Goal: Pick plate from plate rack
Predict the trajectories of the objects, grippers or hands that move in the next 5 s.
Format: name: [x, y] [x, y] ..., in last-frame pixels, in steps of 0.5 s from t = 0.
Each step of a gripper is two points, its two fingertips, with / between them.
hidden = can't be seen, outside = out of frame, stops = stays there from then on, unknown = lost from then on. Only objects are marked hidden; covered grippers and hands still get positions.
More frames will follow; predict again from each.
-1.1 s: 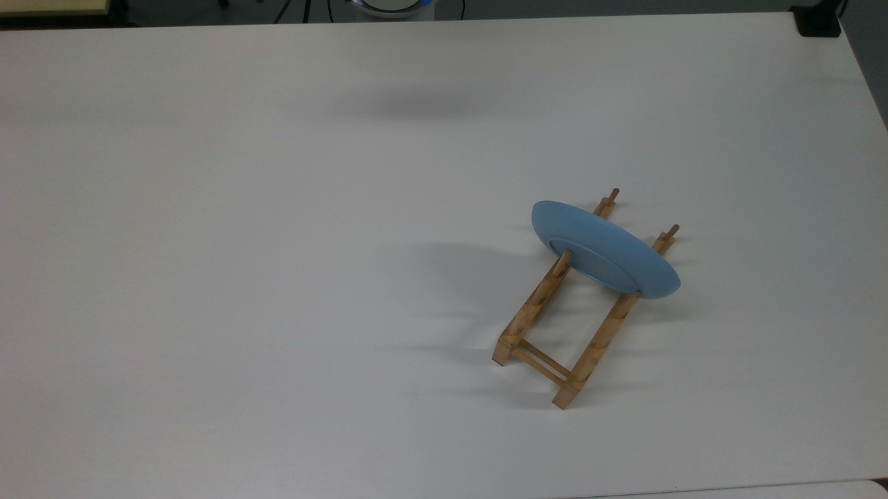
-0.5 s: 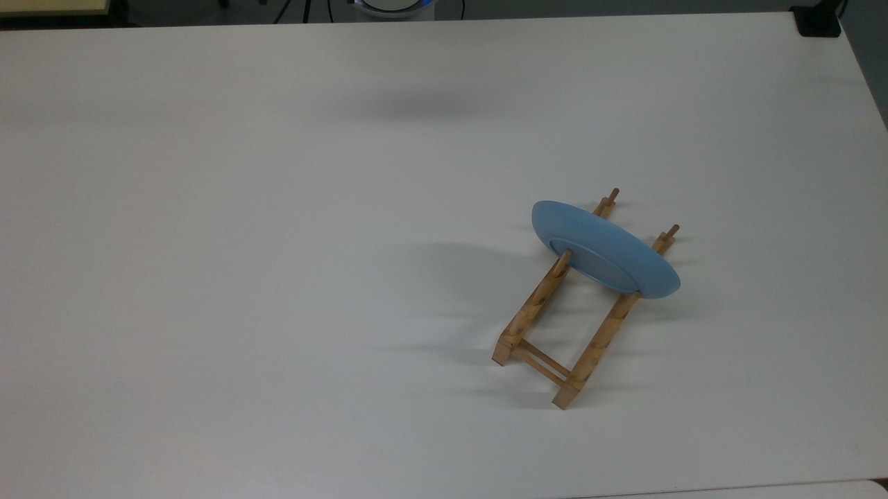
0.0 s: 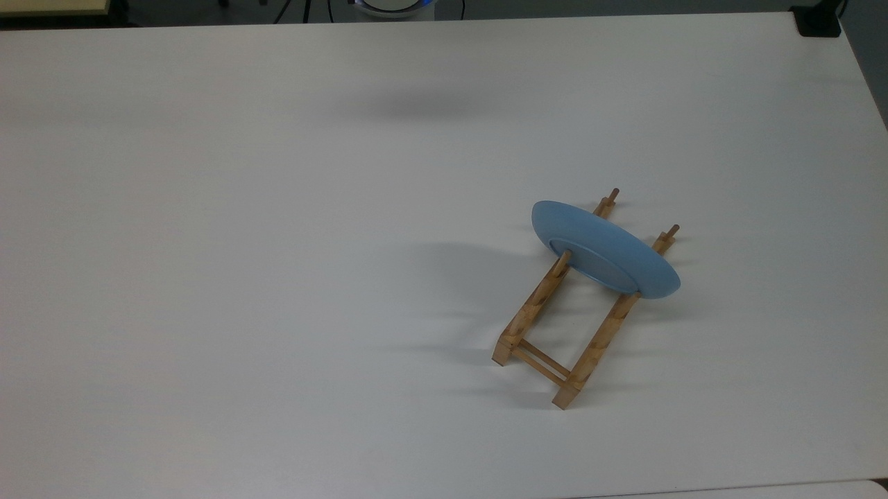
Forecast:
blue plate: [606, 249] [606, 249] [606, 249] [606, 249] [606, 249] [606, 249] [617, 254] [637, 261] [641, 257] [608, 244] [490, 182]
gripper: [270, 2]/[349, 2] [313, 25]/[391, 7] [402, 78]/[486, 65] [490, 133]/[571, 132] [527, 214]/[598, 221] [550, 218]/[612, 222] [561, 230]/[594, 232] [576, 233]/[581, 233] [577, 228]/[582, 229] [543, 199]/[550, 199] [414, 142]/[421, 143]

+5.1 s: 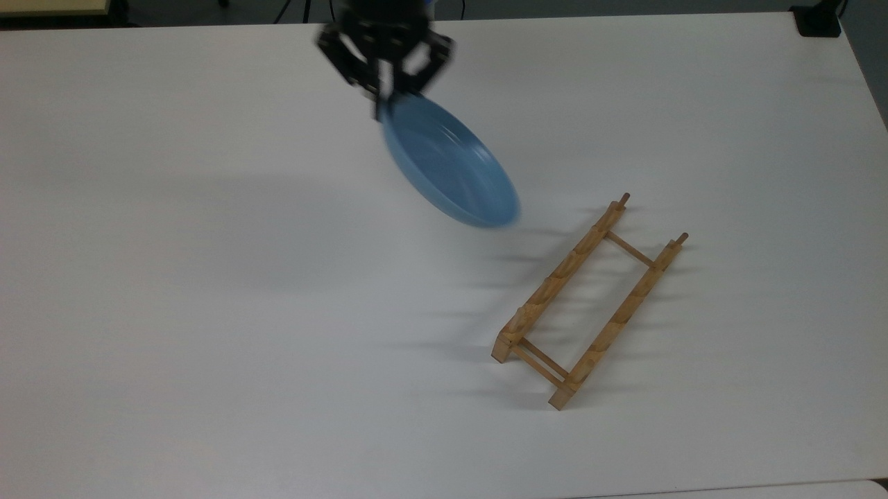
blue plate: [451, 161] [358, 82] [336, 84] [328, 114] [337, 147] [342, 156] stops
gripper: [378, 117]/[384, 117] [287, 68]/[293, 67] [269, 71]/[274, 70] [273, 101]/[277, 101] [285, 133]/[289, 133] [283, 136]/[300, 137] [258, 122]/[307, 122] [219, 29]/[276, 31] outside/[299, 11] [261, 37]/[340, 54] [253, 41]/[333, 56]

